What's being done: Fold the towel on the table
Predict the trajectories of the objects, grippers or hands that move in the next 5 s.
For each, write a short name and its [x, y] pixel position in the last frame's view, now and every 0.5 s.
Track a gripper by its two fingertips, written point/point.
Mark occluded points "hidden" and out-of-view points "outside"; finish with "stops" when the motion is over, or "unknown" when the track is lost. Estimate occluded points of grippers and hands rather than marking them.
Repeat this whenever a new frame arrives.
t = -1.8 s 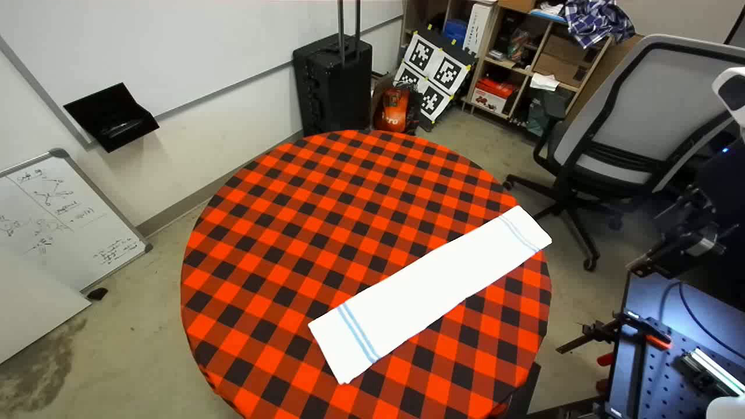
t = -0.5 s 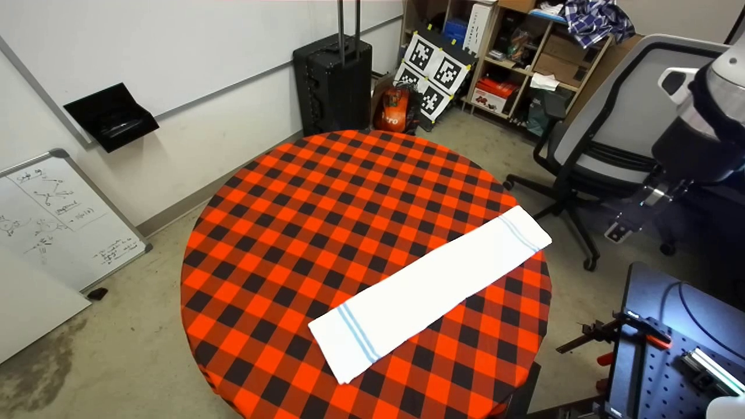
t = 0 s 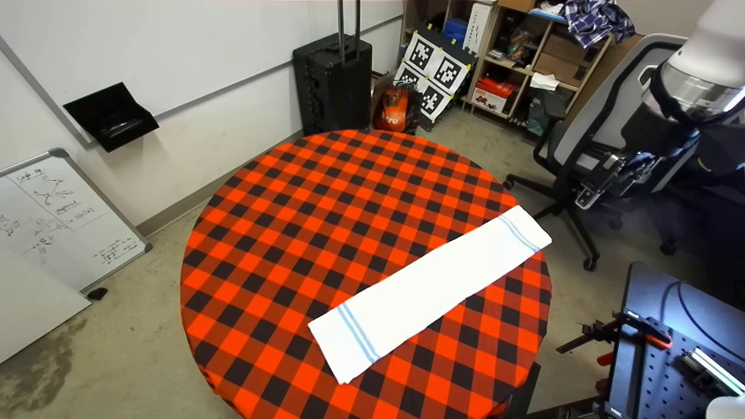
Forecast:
gripper: [611, 192]/[581, 205] [611, 188]/[579, 193] [605, 193]/[575, 198] [596, 200]/[566, 204] [595, 200]/[566, 204] [580, 203]/[551, 205] [557, 197]/[527, 195] [549, 205]/[522, 205] [546, 208]/[521, 209] [546, 215]/[523, 218] [545, 219]/[524, 224]

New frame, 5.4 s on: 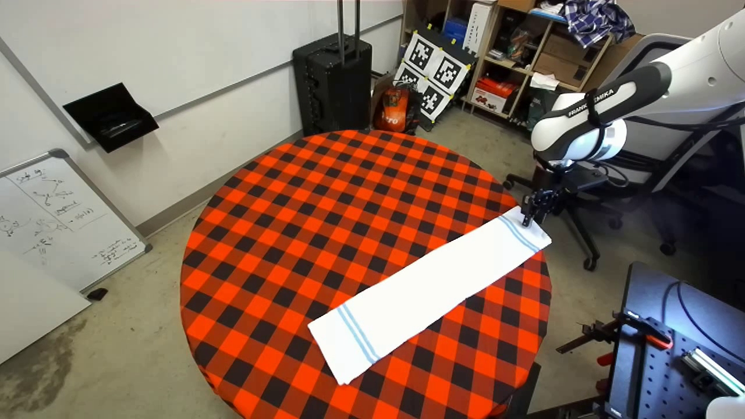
white towel with blue stripes: [428, 290] [430, 288] [432, 285] [435, 281] [435, 279] [435, 279] [435, 279] [435, 279] [435, 279] [443, 273] [466, 247]
gripper: [540, 223]/[527, 227] [535, 224]/[533, 225] [535, 222]/[533, 222] [538, 210]/[536, 211] [538, 207]/[538, 207] [541, 206]/[534, 208] [545, 207]/[528, 213] [540, 215]/[530, 217] [533, 217]/[533, 217] [537, 200]/[537, 200] [557, 163]/[556, 163]

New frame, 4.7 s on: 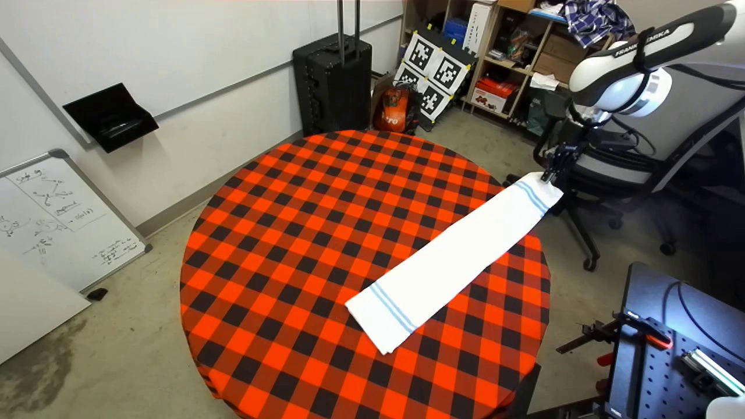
white towel with blue stripes: [454, 262] [477, 233] [514, 184] [528, 166] [517, 180] [509, 184] [500, 187] [491, 189] [483, 196] [480, 205] [480, 213]
gripper: [546, 182]/[546, 182] [562, 146]/[562, 146] [600, 91]/[599, 91] [605, 71]/[604, 71] [553, 106]/[552, 106] [536, 108]/[535, 109] [530, 83]/[528, 84] [513, 109]/[512, 110] [493, 160]/[492, 161] [483, 177]/[483, 178] [483, 198]/[483, 199]

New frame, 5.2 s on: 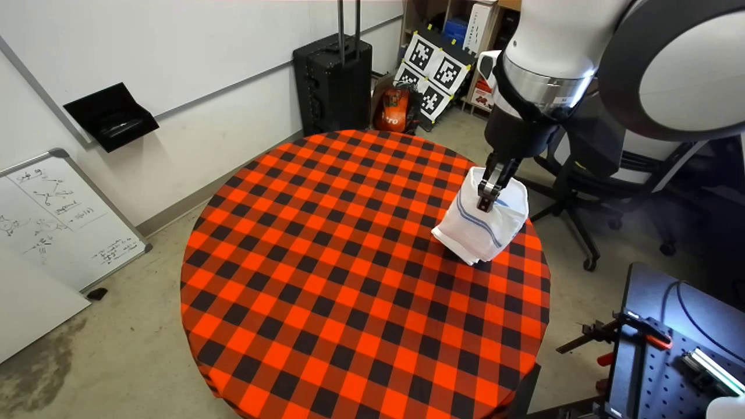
white towel with blue stripes: [481, 216] [476, 221] [470, 227] [473, 215] [476, 208] [478, 211] [475, 215] [474, 217] [471, 222] [471, 229] [471, 232]
gripper: [484, 205]/[483, 206] [478, 204]/[477, 205] [480, 190]/[479, 191] [492, 163]/[491, 164] [505, 145]/[504, 146] [510, 153]/[509, 154] [505, 167]/[504, 168] [499, 177]/[498, 177] [488, 193]/[487, 194] [482, 215]/[481, 216] [484, 239]/[484, 239]

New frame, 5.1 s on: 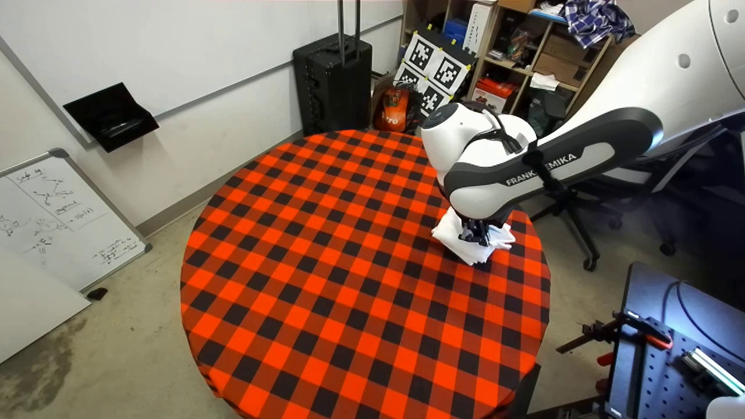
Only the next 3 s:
gripper: [486, 241]/[485, 242] [497, 241]/[490, 259] [505, 220]/[492, 250] [523, 183]/[507, 206] [543, 172]/[529, 187] [575, 167]/[569, 184] [577, 168]/[573, 185]

